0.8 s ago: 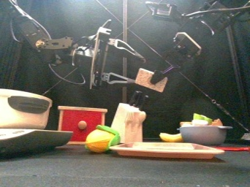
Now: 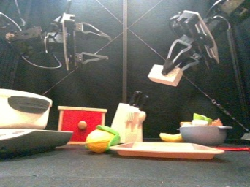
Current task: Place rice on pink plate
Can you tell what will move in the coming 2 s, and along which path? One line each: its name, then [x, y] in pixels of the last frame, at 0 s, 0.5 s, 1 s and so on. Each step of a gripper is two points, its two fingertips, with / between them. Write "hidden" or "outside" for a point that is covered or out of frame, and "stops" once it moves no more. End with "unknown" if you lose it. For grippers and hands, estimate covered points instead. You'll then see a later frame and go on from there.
toy rice block: [165, 75] [168, 83] [172, 91] [172, 92] [170, 90]
left gripper: [111, 39]/[108, 58] [106, 40]/[104, 58] [102, 40]/[99, 58] [99, 41]/[97, 59] [98, 41]/[96, 59]
right gripper: [164, 73]/[173, 74] [166, 81]/[176, 82] [168, 88]/[180, 91] [167, 89]/[180, 91] [166, 87]/[179, 89]

